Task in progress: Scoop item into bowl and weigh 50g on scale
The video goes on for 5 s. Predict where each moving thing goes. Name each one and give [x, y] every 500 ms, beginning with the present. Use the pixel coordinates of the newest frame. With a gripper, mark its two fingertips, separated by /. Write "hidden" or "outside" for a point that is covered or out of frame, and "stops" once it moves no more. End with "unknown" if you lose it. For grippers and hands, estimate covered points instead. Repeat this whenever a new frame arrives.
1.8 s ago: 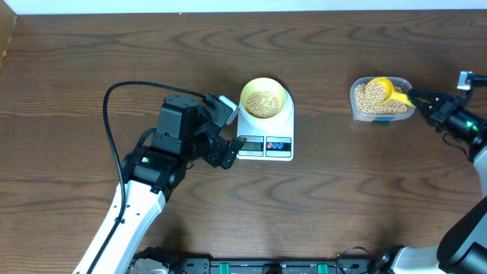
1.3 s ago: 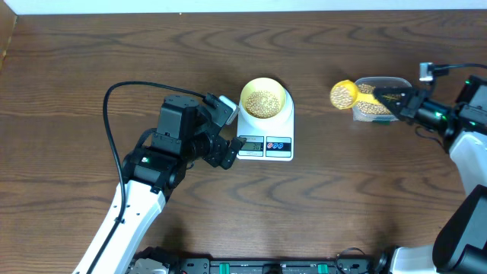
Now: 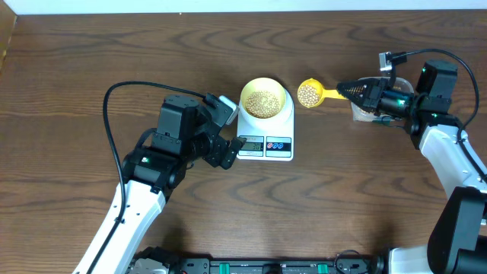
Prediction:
yellow measuring scoop: [320, 94] [318, 94] [314, 93] [310, 92] [304, 91] [297, 91] [291, 84] [286, 86] [283, 88] stops
robot's right gripper: [338, 87]/[338, 87] [335, 87]/[335, 87] [323, 90]/[323, 90] [323, 86]/[323, 86] [324, 85]/[324, 85] [311, 84]/[311, 84] [303, 79]/[303, 79] [297, 80]/[297, 80] [292, 82]/[292, 82] stops

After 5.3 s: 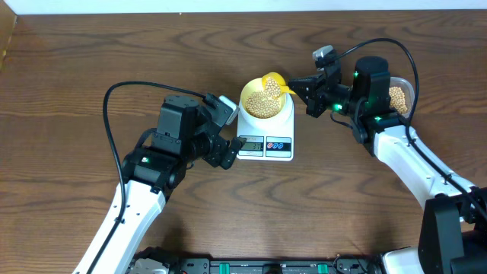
yellow measuring scoop: [282, 87] [282, 86] [282, 86] [282, 85] [282, 85] [282, 84] [281, 84] [280, 81] [312, 66] [351, 62] [376, 76]
robot's right gripper: [290, 83]/[290, 83] [290, 83]/[290, 83] [290, 83]/[290, 83] [290, 83]/[290, 83] [290, 83]/[290, 83] [290, 80]/[290, 80] [290, 80]/[290, 80] [290, 77]/[290, 77] [327, 61]/[327, 61] [369, 59]/[369, 59] [397, 74]/[397, 74]

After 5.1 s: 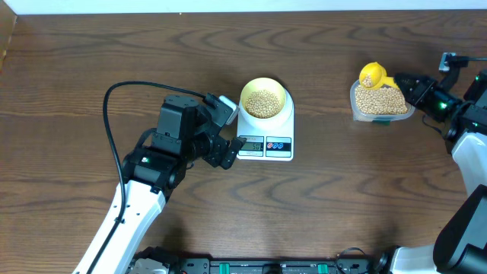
yellow measuring scoop: [381, 78] [386, 78] [385, 86] [386, 88] [389, 85] [391, 81] [391, 91] [390, 100] [390, 102] stops
robot's right gripper: [396, 76]/[396, 76] [397, 76]/[397, 76] [391, 88]/[391, 88] [393, 89]/[393, 89] [396, 84]/[396, 84] [398, 82]/[398, 82] [396, 94]/[396, 94] [400, 95]/[406, 99] [392, 90]/[415, 105] [390, 90]/[413, 105] [403, 90]/[433, 102]

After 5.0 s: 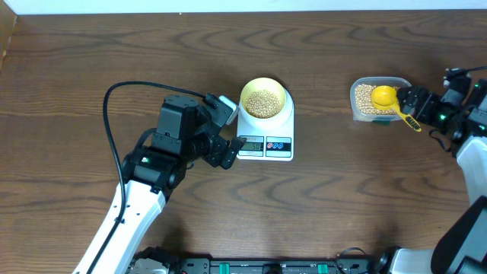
robot's right gripper: [401, 91]/[431, 102] [399, 103]/[430, 115] [394, 106]/[433, 109] [397, 108]/[437, 111] stops

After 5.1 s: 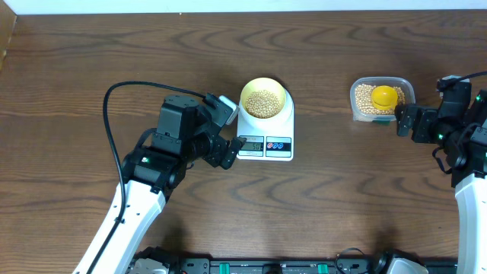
robot's left gripper: [216, 119]/[244, 141] [216, 120]/[244, 141] [207, 132]/[236, 153] [186, 141]/[219, 157] [163, 138]/[200, 151] [147, 144]/[184, 149] [144, 155]/[179, 153] stops

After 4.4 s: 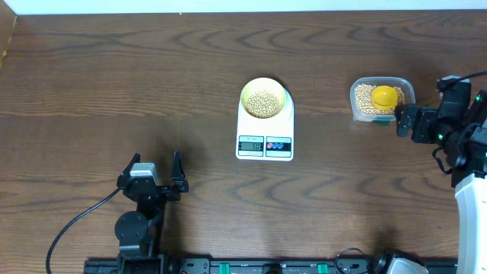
robot's right gripper: [397, 108]/[437, 112] [397, 108]/[437, 112] [397, 109]/[437, 112] [385, 106]/[427, 105] [374, 125]/[414, 130] [374, 145]/[413, 152] [372, 154]/[411, 161] [376, 151]/[420, 154] stops

